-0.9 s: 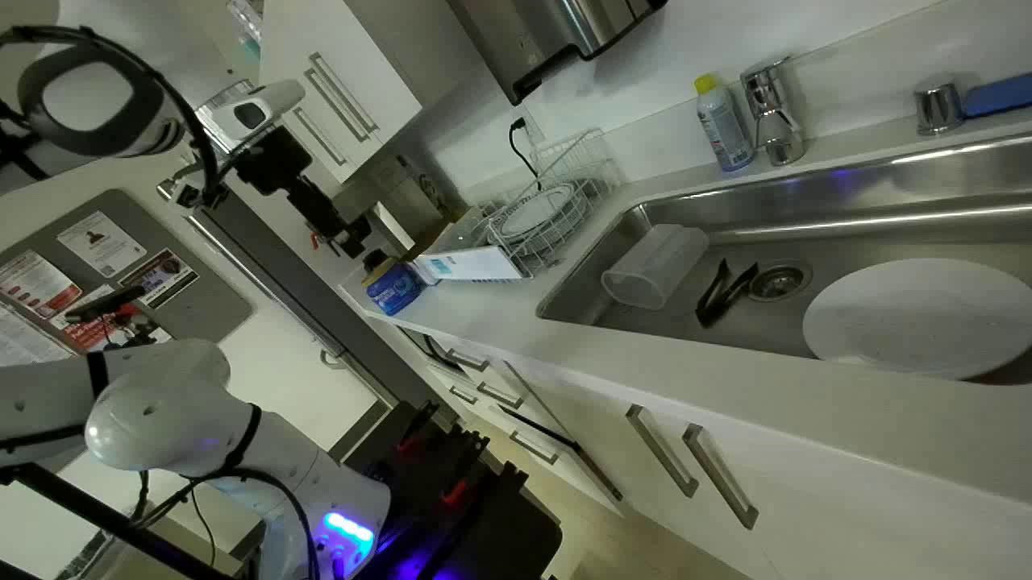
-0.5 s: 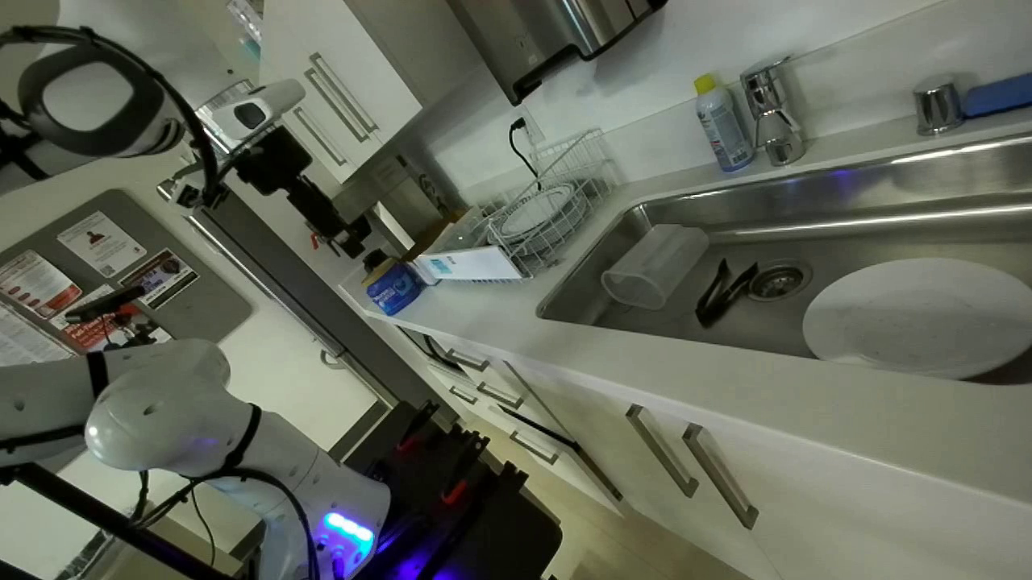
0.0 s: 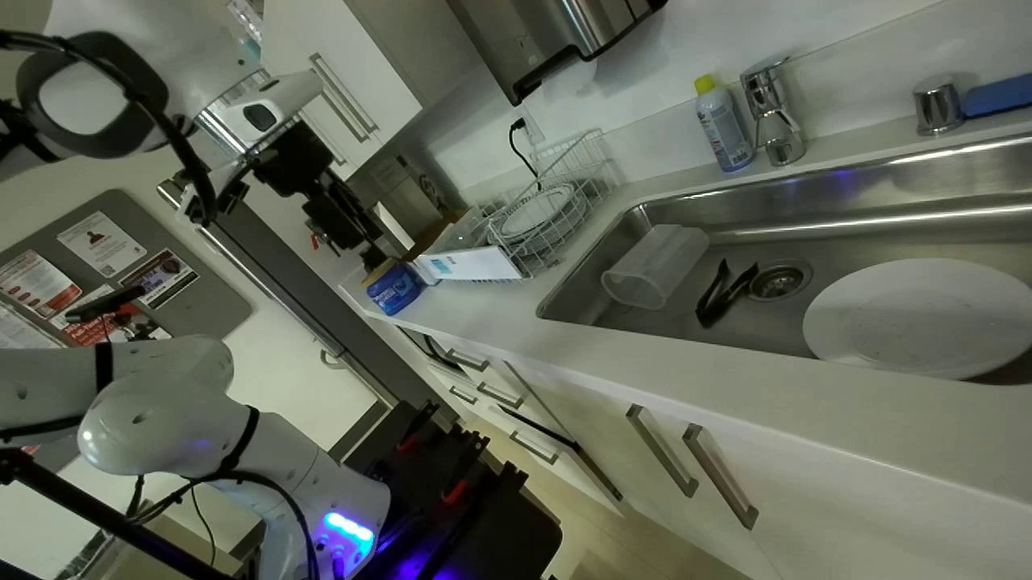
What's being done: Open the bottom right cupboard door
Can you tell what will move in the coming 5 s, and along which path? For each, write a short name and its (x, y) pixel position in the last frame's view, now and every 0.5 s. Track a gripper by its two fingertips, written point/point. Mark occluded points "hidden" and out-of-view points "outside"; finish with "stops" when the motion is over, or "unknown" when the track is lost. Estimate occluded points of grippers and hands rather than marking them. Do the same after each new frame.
gripper: (384, 259)/(378, 237) (442, 317)/(446, 267) (501, 404)/(518, 326) (518, 502)/(551, 408) (523, 502)/(558, 409) (571, 519)/(617, 442) (618, 541)/(673, 491) (640, 556)/(699, 523) (650, 548)/(708, 526) (655, 531)/(713, 516) (660, 527)/(719, 514)

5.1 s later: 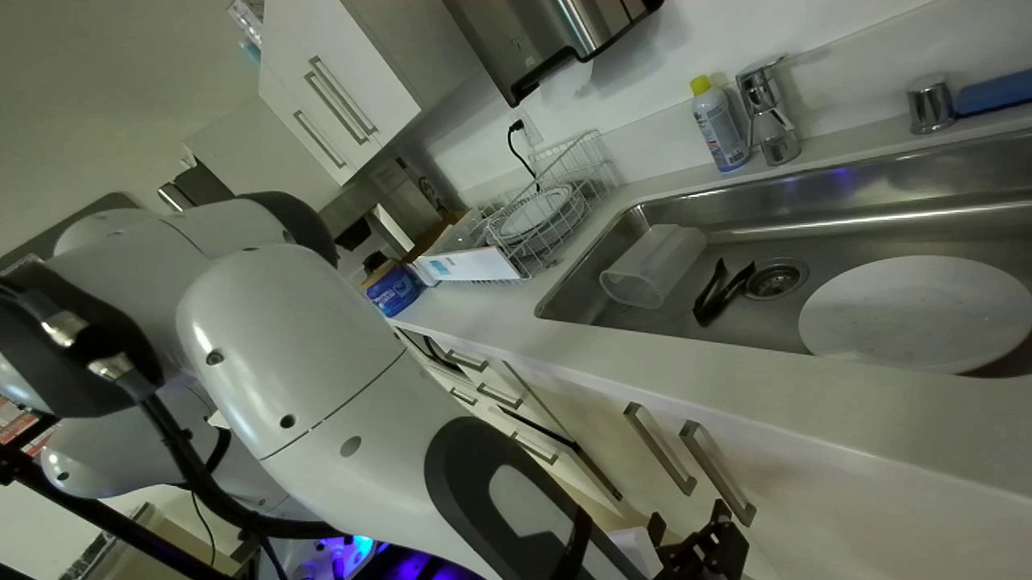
white cupboard door with metal handle: (864, 528) (864, 528) (864, 528) (864, 528) (864, 528) (862, 529) (852, 532) (835, 541) (814, 559) hidden hidden
gripper: (661, 524)/(719, 512) (678, 504)/(735, 496) (665, 478)/(718, 476) (676, 459)/(726, 460) (697, 452)/(718, 452) (700, 452)/(711, 453) (693, 473)/(704, 474) (680, 518)/(692, 518) outside outside outside

